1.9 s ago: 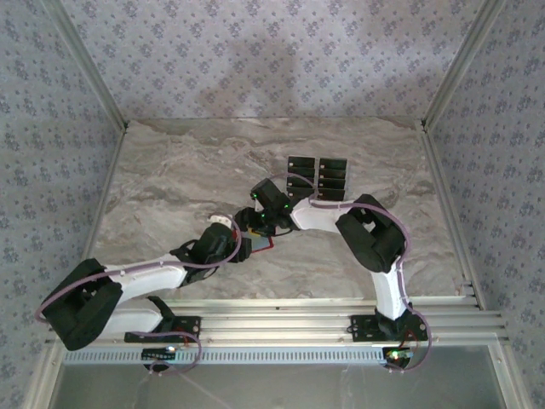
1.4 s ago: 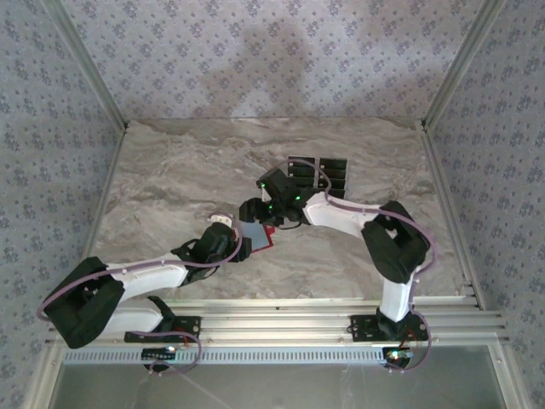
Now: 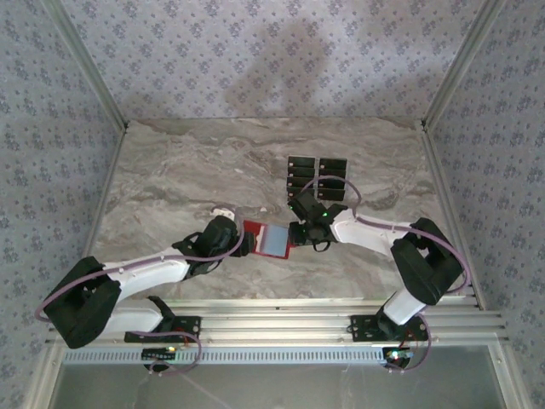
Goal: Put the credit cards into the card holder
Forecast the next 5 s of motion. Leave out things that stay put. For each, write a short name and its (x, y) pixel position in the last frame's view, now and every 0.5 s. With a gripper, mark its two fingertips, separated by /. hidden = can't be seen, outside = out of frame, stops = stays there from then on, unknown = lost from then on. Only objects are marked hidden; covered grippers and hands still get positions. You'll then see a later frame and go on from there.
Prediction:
robot's left gripper: (228, 235)/(249, 236) (231, 236)/(253, 238) (231, 236)/(253, 238) (231, 236)/(253, 238) (236, 237)/(258, 240) (241, 238)/(262, 243) (242, 240)/(262, 245) (242, 239)/(261, 243) (242, 239)/(261, 243) (242, 239)/(261, 243) (231, 237)/(254, 240)
robot's right gripper: (294, 237)/(303, 237) (279, 224)/(295, 224) (269, 231)/(285, 233) (268, 234)/(284, 236) (259, 231)/(274, 234) (257, 231)/(272, 233) (256, 230)/(271, 233) (261, 229)/(276, 232) (263, 233)/(279, 236) (259, 231)/(274, 234) (250, 224)/(265, 227)

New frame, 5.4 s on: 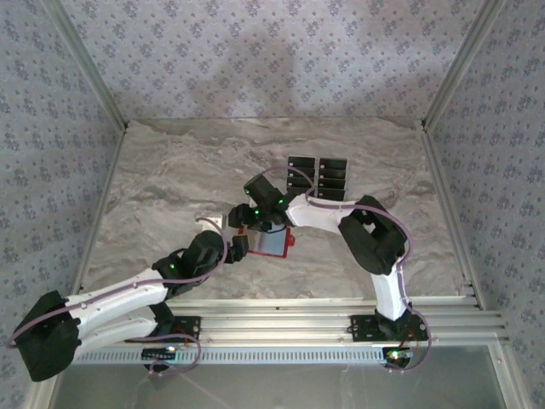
black credit card: (300, 193) (300, 193) (300, 193) (300, 193) (300, 193) (299, 194) (298, 195) (298, 195) (298, 196) (295, 196) (287, 192)
robot's left gripper: (219, 235)/(243, 236) (214, 237)/(240, 237) (220, 227)/(249, 226) (221, 222)/(249, 221) stops
robot's right gripper: (232, 223)/(247, 226) (235, 217)/(250, 218) (285, 194)/(300, 188) (295, 196)/(306, 186) (296, 194)/(306, 184) (297, 195)/(305, 187) (297, 200)/(303, 192) (298, 196)/(304, 189) (301, 193)/(303, 191) (301, 192)/(302, 191) (295, 188)/(296, 187)

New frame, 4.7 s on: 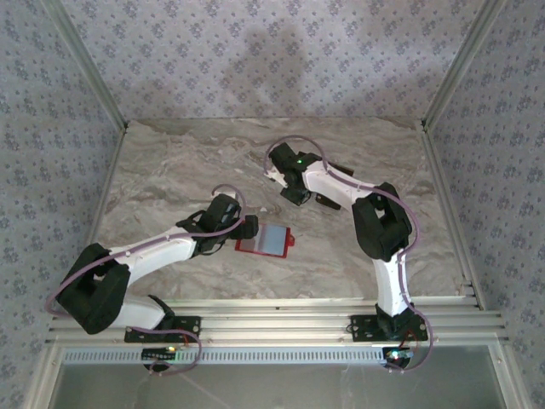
black credit card: (294, 196) (283, 190) (276, 207) (268, 226) (267, 232) (272, 236) (275, 233) (275, 235) (276, 235) (276, 234) (272, 232)
robot's left gripper: (224, 223)/(252, 222) (223, 223)/(251, 222) (212, 231)/(241, 230) (209, 232)/(238, 232) (208, 234)/(237, 233) (208, 234)/(237, 233) (211, 234)/(240, 233) (225, 228)/(254, 230) (225, 231)/(253, 237) (221, 233)/(250, 237) (218, 236)/(247, 239)
robot's right gripper: (299, 191)/(300, 191) (291, 181)/(291, 181) (279, 204)/(280, 203) (272, 231)/(273, 231) (271, 232)/(271, 232) (279, 236)/(279, 236) (280, 233)/(280, 233) (279, 234)/(279, 234) (282, 236)/(282, 236) (284, 236)/(284, 236) (279, 233)/(280, 233)

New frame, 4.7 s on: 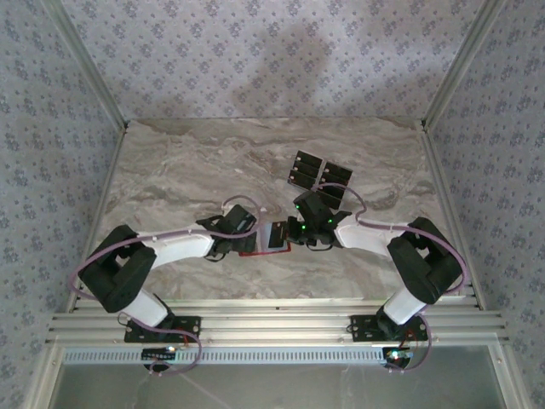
black credit card: (277, 234) (269, 231) (263, 230) (264, 233) (265, 236) stops
robot's right gripper: (284, 235)/(285, 235) (275, 231)/(275, 231) (268, 231)/(269, 231) (273, 233)/(274, 233) (273, 236)/(273, 236) stops

